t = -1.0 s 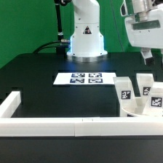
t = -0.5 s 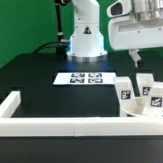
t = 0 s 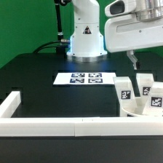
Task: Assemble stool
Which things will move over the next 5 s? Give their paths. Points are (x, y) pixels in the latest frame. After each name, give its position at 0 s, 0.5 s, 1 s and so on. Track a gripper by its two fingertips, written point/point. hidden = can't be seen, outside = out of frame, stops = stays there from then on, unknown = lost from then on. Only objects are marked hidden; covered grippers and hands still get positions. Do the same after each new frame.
white three-legged stool: (143, 100) (143, 100) (143, 100) (143, 100) (143, 100) (142, 100) (140, 100) (140, 99) (140, 99) (138, 98) (137, 96)
gripper: (142, 68)/outside (148, 69)/outside (148, 72)/(162, 67) (147, 78)/(151, 73) (147, 90)/(151, 82) (146, 88)/(150, 84) (145, 88)/(155, 86) (145, 87)/(160, 87) (146, 86)/(162, 87) (148, 85)/(157, 88) (152, 84)/(156, 88)

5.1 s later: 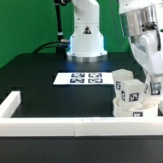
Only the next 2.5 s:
white three-legged stool: (137, 96) (139, 93) stops
gripper: (152, 84)/(156, 88) (160, 85)/(154, 89) (160, 86)/(151, 88) (161, 85)/(150, 89) outside/(151, 83) outside/(162, 53)

